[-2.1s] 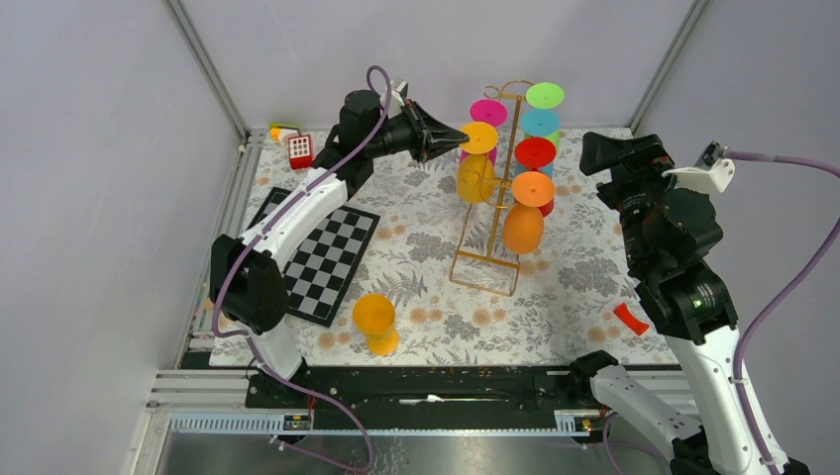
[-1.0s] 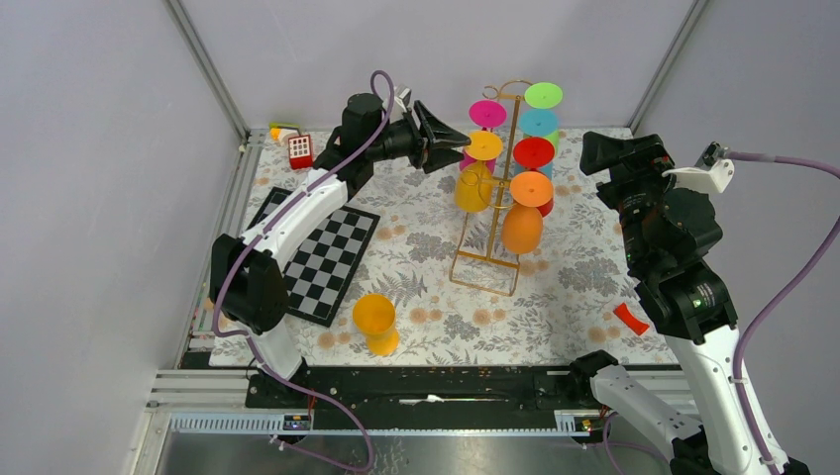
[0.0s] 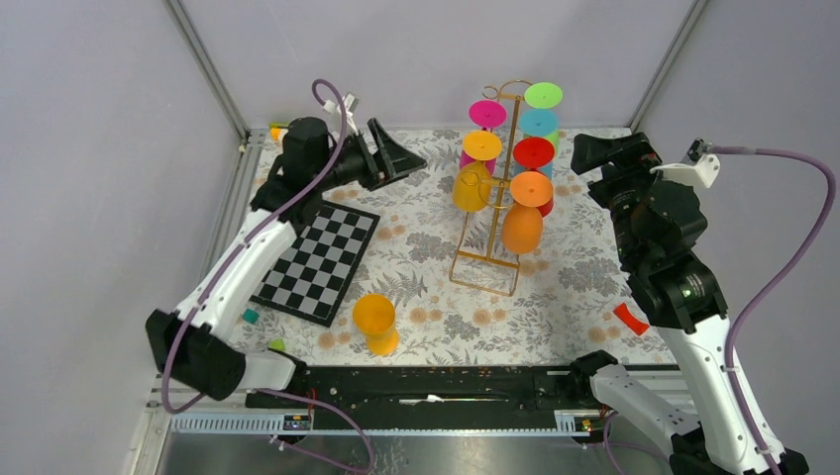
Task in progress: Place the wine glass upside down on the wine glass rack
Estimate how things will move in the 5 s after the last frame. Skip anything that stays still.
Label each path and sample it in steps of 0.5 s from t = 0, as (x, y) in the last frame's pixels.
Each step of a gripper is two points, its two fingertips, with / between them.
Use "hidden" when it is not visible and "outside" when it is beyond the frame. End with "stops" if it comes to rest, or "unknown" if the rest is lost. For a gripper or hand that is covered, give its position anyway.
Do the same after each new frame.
yellow plastic wine glass: (375, 323) (375, 323) (375, 323) (375, 323) (381, 315) (379, 275) (375, 223) (399, 168) (418, 145) (430, 142) (437, 141)
robot's left gripper: (409, 171)/(425, 161) (371, 223)/(394, 226) (347, 276)/(372, 279) (351, 301)/(373, 304) (362, 307)/(365, 308) (356, 284)/(357, 285) (353, 221)/(355, 222) (375, 162)/(377, 163) (391, 143)/(393, 144) (402, 143)/(404, 144) (409, 146)/(410, 146)
robot's right gripper: (581, 135)/(606, 163) (566, 135)/(592, 162) (561, 139)/(586, 165) (560, 143)/(584, 170) (560, 143)/(585, 169) (561, 132)/(588, 158) (546, 112)/(573, 132) (508, 94)/(535, 105) (480, 118)/(501, 127) (480, 126)/(495, 128) (484, 133)/(484, 133)

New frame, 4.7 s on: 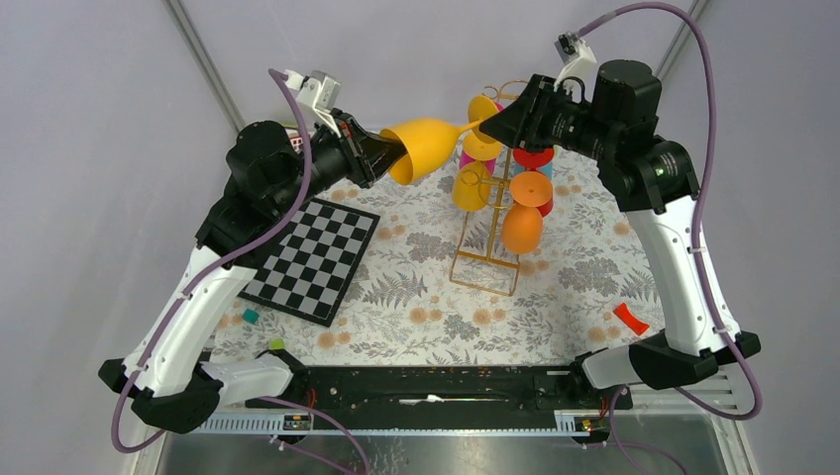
yellow plastic wine glass: (434, 143) (439, 139) (445, 135) (459, 118) (463, 127) (431, 146) (418, 207) (411, 206) (410, 202) stops
robot's left gripper: (407, 144)/(408, 145) (404, 138)/(414, 142) (393, 132)/(422, 143) (364, 146)/(397, 154) (336, 161)/(375, 165) (334, 179)/(374, 182) (321, 202)/(358, 195) (340, 203)/(372, 190) (373, 172)/(382, 153) (399, 175)/(403, 164) (414, 170)/(415, 168)
robot's right gripper: (481, 126)/(489, 126) (485, 139)/(485, 139) (494, 137)/(494, 137) (509, 121)/(509, 121) (516, 110)/(516, 110) (478, 106)/(478, 106) (437, 167)/(437, 167) (419, 177)/(419, 177) stops

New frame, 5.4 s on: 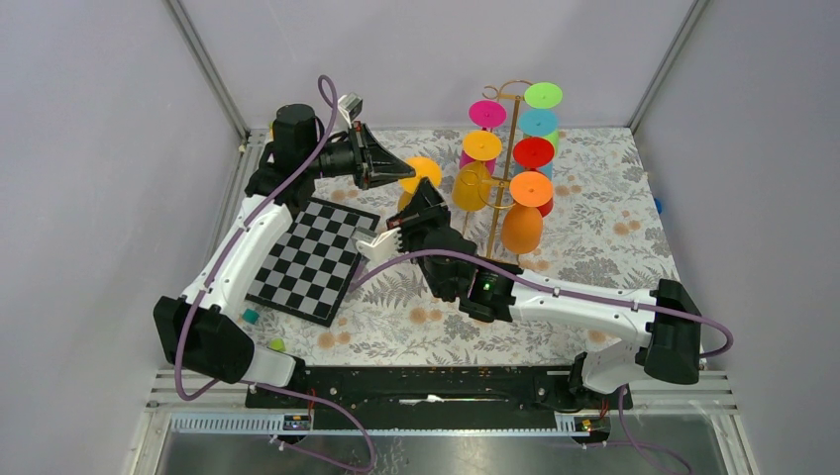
yellow plastic wine glass: (416, 201) (397, 194) (371, 189) (355, 188) (353, 189) (361, 194) (384, 192) (408, 189) (429, 189) (443, 196) (453, 199)
robot's left gripper: (415, 171)/(415, 171) (407, 170)/(407, 170) (382, 169)/(382, 168) (370, 175)/(370, 175) (369, 175)/(370, 175) (376, 176)/(376, 176) (393, 173)/(393, 173) (414, 162)/(414, 162) (425, 163)/(425, 162) (442, 166)/(442, 166) (452, 169)/(452, 169)
robot's right gripper: (423, 179)/(423, 179) (428, 202)/(423, 171) (422, 205)/(420, 167) (414, 187)/(430, 137) (425, 165)/(458, 124) (451, 133)/(483, 123) (476, 121)/(504, 124) (491, 123)/(521, 125) (496, 122)/(527, 124) (501, 125)/(532, 127) (504, 126)/(535, 129)

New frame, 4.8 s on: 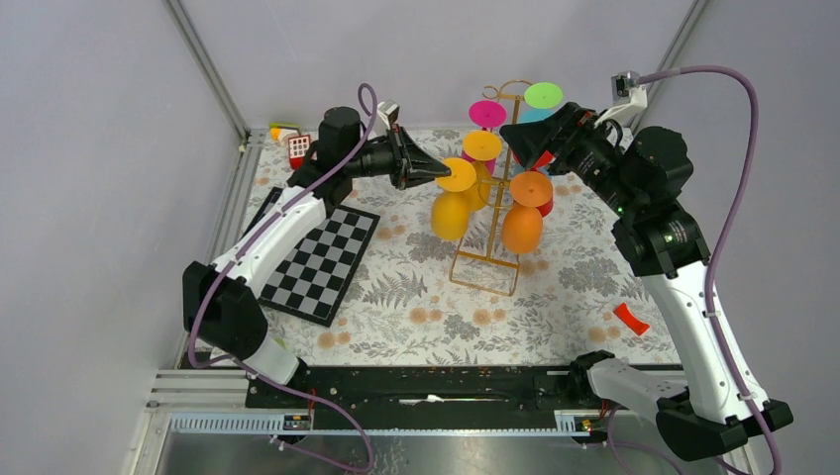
robot's left gripper: (450, 171)/(450, 170) (453, 163)/(453, 162) (458, 163)/(458, 163) (460, 165)/(460, 165) (464, 168)/(464, 167) (464, 170)/(464, 168) (463, 174)/(464, 170) (457, 188)/(465, 172) (448, 183)/(461, 159) (407, 172)/(420, 148) (354, 189)/(376, 167)
robot's right gripper: (504, 126)/(534, 129) (505, 127)/(535, 129) (508, 126)/(538, 129) (508, 129)/(538, 132) (509, 129)/(539, 133) (509, 129)/(539, 133) (508, 128)/(538, 133) (508, 128)/(538, 133) (508, 128)/(538, 134) (513, 128)/(549, 133) (555, 135)/(598, 143)

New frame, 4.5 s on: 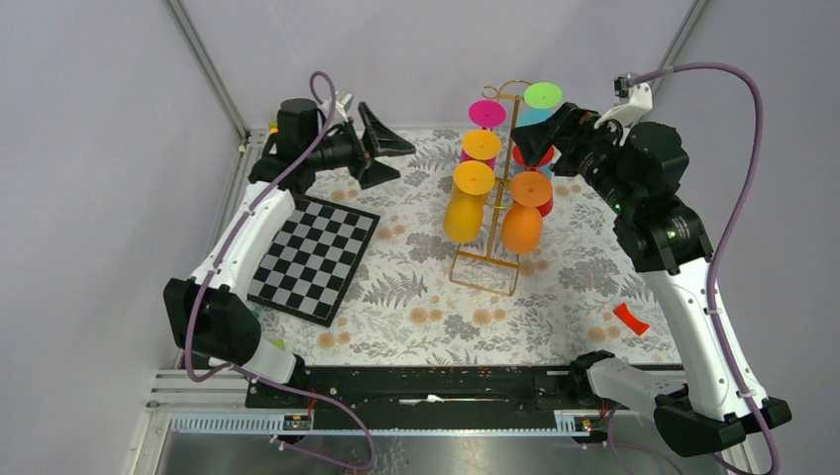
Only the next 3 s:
robot's left gripper: (401, 172)/(414, 148) (351, 190)/(374, 169) (321, 200)/(353, 187) (309, 215)/(343, 206) (295, 231)/(330, 223) (289, 223)/(326, 218) (292, 231)/(328, 228)
robot's right gripper: (515, 129)/(552, 134) (559, 137)/(602, 146) (570, 192)/(610, 205) (567, 244)/(606, 255) (547, 257)/(584, 259) (556, 251)/(591, 260) (550, 236)/(586, 243)

